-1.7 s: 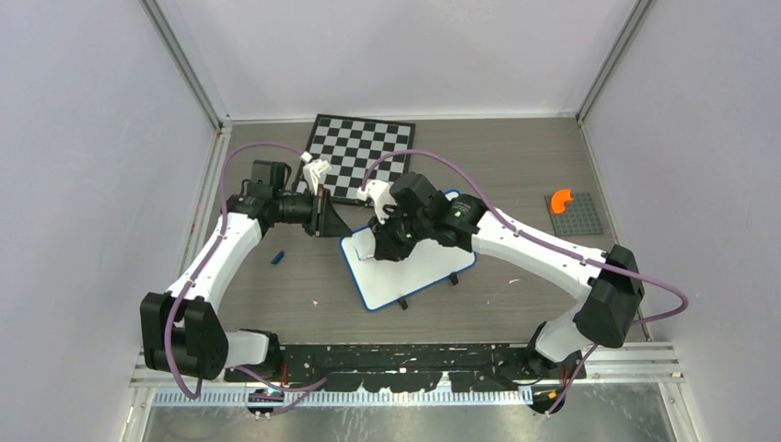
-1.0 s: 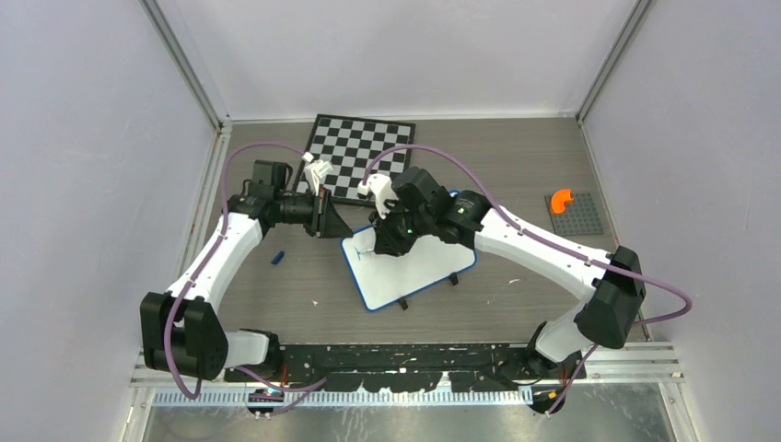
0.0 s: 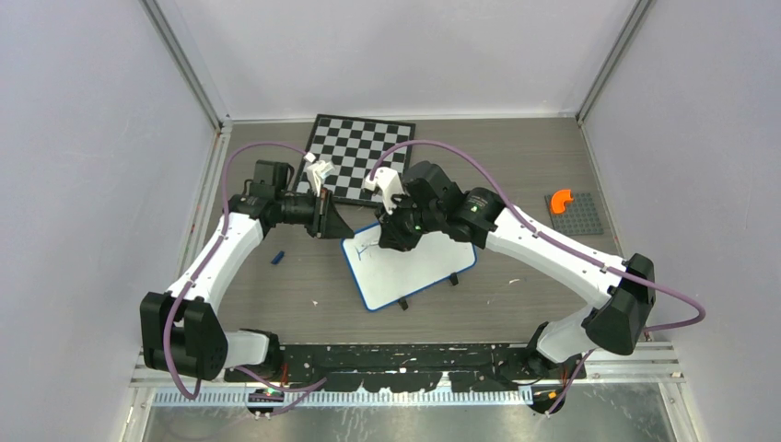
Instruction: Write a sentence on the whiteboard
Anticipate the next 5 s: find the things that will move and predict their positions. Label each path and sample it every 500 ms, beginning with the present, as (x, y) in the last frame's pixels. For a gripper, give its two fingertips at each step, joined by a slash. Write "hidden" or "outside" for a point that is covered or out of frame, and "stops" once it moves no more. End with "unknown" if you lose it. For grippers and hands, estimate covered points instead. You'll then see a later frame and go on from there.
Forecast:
white marker pen: (384, 244) (387, 249) (389, 251) (391, 248) (391, 248) (395, 248) (396, 244) (392, 246) (395, 243) (398, 240) (400, 238)
robot's right gripper: (382, 243)/(384, 239) (385, 241)/(387, 237) (388, 252)/(391, 249) (390, 245)/(392, 242) (390, 245)/(392, 242) (394, 246)/(396, 243) (396, 241)/(398, 238) (391, 244)/(393, 241) (395, 239)/(397, 236) (396, 238)/(399, 235) (400, 235)/(402, 231)

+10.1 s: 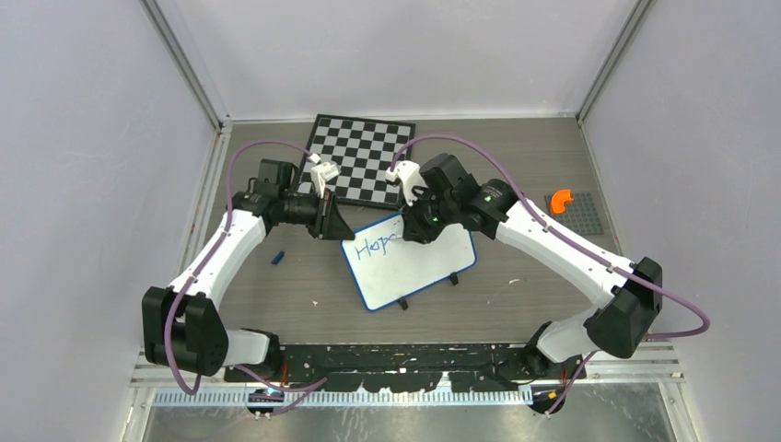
white marker pen: (406, 237) (408, 244) (412, 245) (424, 236) (423, 232) (423, 237) (422, 234) (425, 230) (428, 235) (431, 234) (432, 226)
robot's right gripper: (406, 235)/(409, 232) (408, 242)/(410, 239) (412, 243)/(415, 240) (423, 235)/(426, 232) (421, 231)/(423, 228) (423, 235)/(425, 232) (422, 233)/(425, 230) (425, 228)/(428, 225) (428, 236)/(430, 233) (430, 233)/(432, 230) (432, 223)/(435, 220)

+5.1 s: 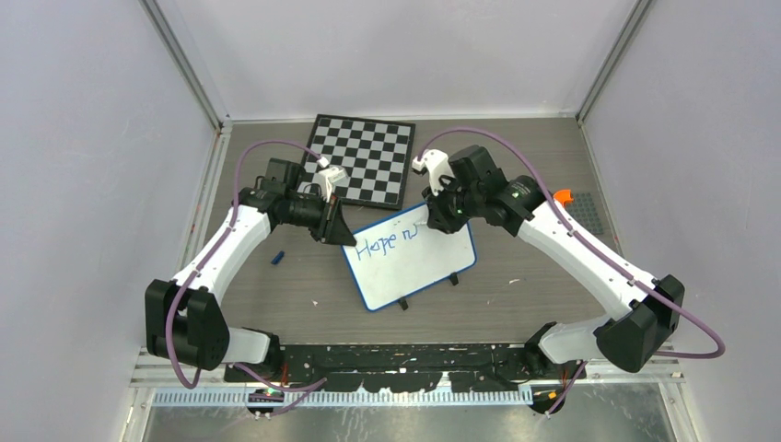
white marker pen: (432, 223) (431, 235) (435, 233) (437, 230) (437, 228) (438, 229) (440, 231) (443, 224) (446, 228) (448, 224) (447, 221)
robot's right gripper: (431, 223)/(433, 220) (431, 235)/(434, 232) (434, 232)/(437, 229) (436, 230)/(439, 227) (435, 227)/(438, 224) (438, 228)/(441, 225) (441, 230)/(443, 227) (441, 223)/(444, 220) (444, 228)/(447, 225) (449, 223)/(452, 220) (448, 220)/(451, 217)

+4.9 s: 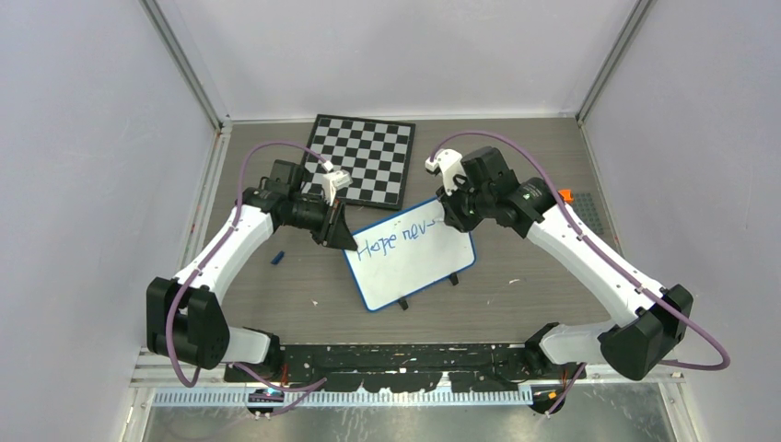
white marker pen: (448, 221) (444, 223) (448, 232) (450, 222) (452, 220) (456, 223) (453, 225) (442, 242) (430, 257) (418, 265) (412, 267)
robot's right gripper: (448, 220)/(451, 217) (444, 223)/(447, 220) (448, 232)/(451, 229) (449, 218)/(452, 215) (452, 217)/(455, 214) (455, 226)/(458, 223) (458, 217)/(462, 215) (456, 228)/(459, 225) (427, 259)/(429, 255) (410, 271)/(412, 267) (410, 268)/(412, 264)

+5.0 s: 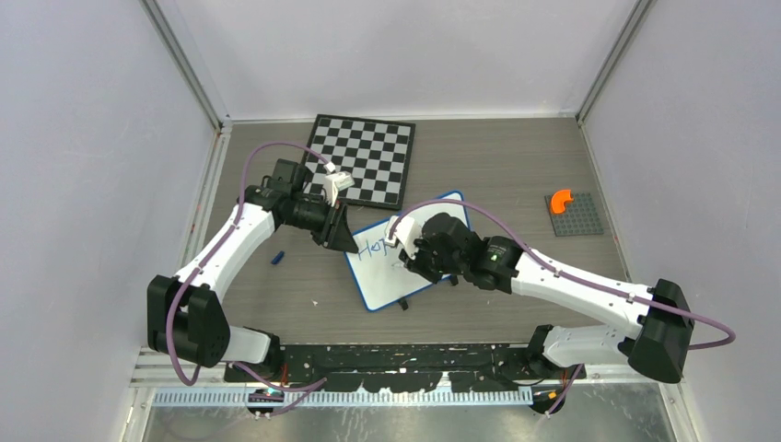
white marker pen: (412, 266) (409, 266) (408, 271) (405, 278) (403, 279) (407, 276) (418, 276) stops

